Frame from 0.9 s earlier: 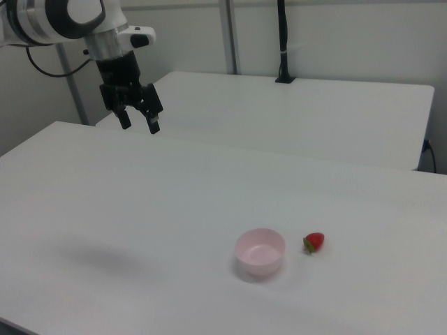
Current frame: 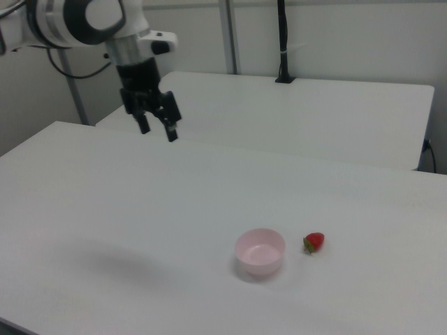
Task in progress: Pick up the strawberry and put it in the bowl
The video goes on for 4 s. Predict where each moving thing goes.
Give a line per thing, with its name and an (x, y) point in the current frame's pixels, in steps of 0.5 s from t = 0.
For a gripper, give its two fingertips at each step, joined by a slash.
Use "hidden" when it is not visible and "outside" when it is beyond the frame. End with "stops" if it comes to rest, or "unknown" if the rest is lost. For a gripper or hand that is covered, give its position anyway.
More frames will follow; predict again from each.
red strawberry: (314, 242) (314, 242) (314, 242) (314, 242) (311, 234) (309, 225) (289, 235) (263, 251) (262, 252)
gripper: (177, 141)/(152, 134) (250, 178)/(228, 165) (298, 218)/(276, 201) (319, 240)/(296, 223) (323, 247)/(308, 235) (325, 234)/(313, 226) (291, 232)/(276, 226) (276, 244)/(251, 234) (228, 187)/(200, 178)

